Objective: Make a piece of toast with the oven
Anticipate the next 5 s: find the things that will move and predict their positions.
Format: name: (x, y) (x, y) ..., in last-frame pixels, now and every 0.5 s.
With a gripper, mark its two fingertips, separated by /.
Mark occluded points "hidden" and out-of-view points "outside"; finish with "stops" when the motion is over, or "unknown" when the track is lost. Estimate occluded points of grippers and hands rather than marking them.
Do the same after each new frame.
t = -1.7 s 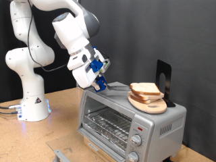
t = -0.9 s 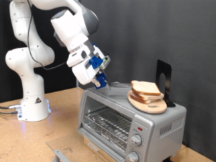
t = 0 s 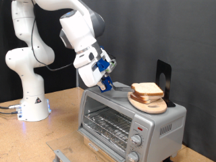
slice of white bread: (147, 89) (149, 89) (150, 88) (151, 88) (150, 86) (147, 77) (140, 76) (124, 79) (110, 81) (96, 83) (89, 94)
spatula with blue grip block: (109, 84) (115, 84) (121, 84) (123, 84) (125, 82) (122, 74) (116, 74) (100, 77) (87, 80) (74, 82) (68, 91)
gripper: (105, 88)/(108, 82) (112, 90)/(115, 85) (118, 88)/(121, 83) (121, 88)/(124, 83) (123, 86)/(125, 81) (119, 77)/(121, 72) (114, 78)/(116, 73) (95, 81)/(98, 76) (76, 82)/(80, 77) (71, 83)/(75, 78) (58, 96)/(63, 90)

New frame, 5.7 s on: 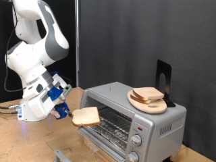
slice of white bread: (86, 117) (85, 119) (95, 120) (105, 123) (110, 121) (102, 122) (96, 123) (96, 123) (101, 121) (102, 123) (102, 125)
spatula with blue grip block: (64, 111) (63, 112) (72, 115) (83, 118) (88, 117) (80, 117) (74, 118) (74, 117) (78, 115) (79, 115) (77, 117)
gripper: (60, 115)/(65, 108) (59, 117)/(63, 110) (68, 119)/(71, 113) (84, 122)/(85, 116) (86, 120)/(86, 115) (76, 122)/(76, 117) (70, 122)/(70, 116) (67, 122)/(68, 116) (76, 117)/(76, 112) (76, 119)/(76, 114) (73, 121)/(73, 116)

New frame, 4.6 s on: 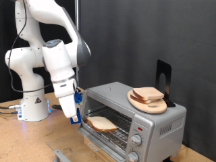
slice of white bread: (102, 124) (102, 125) (105, 125) (114, 123) (118, 122) stops
spatula with blue grip block: (79, 116) (77, 117) (76, 117) (83, 115) (86, 114) (74, 114) (69, 109) (67, 100) (64, 91) (80, 84) (96, 77)
gripper: (76, 120)/(76, 115) (71, 122)/(71, 116) (71, 121)/(71, 116) (80, 118)/(80, 113) (84, 117)/(84, 112) (71, 119)/(71, 113) (61, 116)/(63, 110) (59, 113)/(61, 106) (61, 95)/(63, 89) (70, 90)/(71, 84) (91, 82)/(90, 77)

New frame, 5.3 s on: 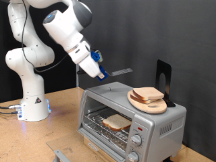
spatula with blue grip block: (105, 73) (108, 77) (111, 81) (114, 84) (113, 84) stops
gripper: (102, 77)/(100, 72) (110, 77)/(108, 73) (110, 85)/(109, 81) (111, 88)/(109, 82) (112, 89)/(110, 81) (112, 84)/(110, 76) (112, 79)/(109, 71) (98, 81)/(99, 65) (94, 80)/(94, 64) (79, 71)/(79, 56) (71, 68)/(72, 53)

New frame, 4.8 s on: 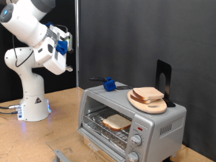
glass oven door with grey handle: (82, 151) (82, 151) (82, 151) (82, 151) (82, 151) (82, 151) (82, 151) (82, 151) (82, 151) (83, 148) (84, 146)
gripper: (71, 68)/(72, 53) (62, 70)/(65, 52) (54, 73)/(59, 54) (46, 81)/(53, 61) (44, 86)/(51, 65) (37, 101)/(47, 81) (31, 126)/(43, 108) (30, 147)/(42, 128) (35, 155)/(47, 136) (49, 155)/(59, 136) (58, 140)/(64, 120)

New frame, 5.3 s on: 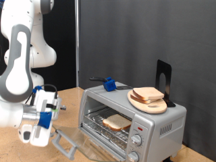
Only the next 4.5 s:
glass oven door with grey handle: (84, 144) (91, 133) (102, 126) (104, 125) stops
gripper: (60, 131)/(65, 110) (71, 116)/(74, 95) (84, 103)/(87, 83) (87, 99)/(90, 80) (70, 102)/(75, 82) (75, 96)/(77, 76) (79, 104)/(82, 82) (83, 108)/(84, 86) (88, 127)/(91, 103) (90, 133)/(91, 110)

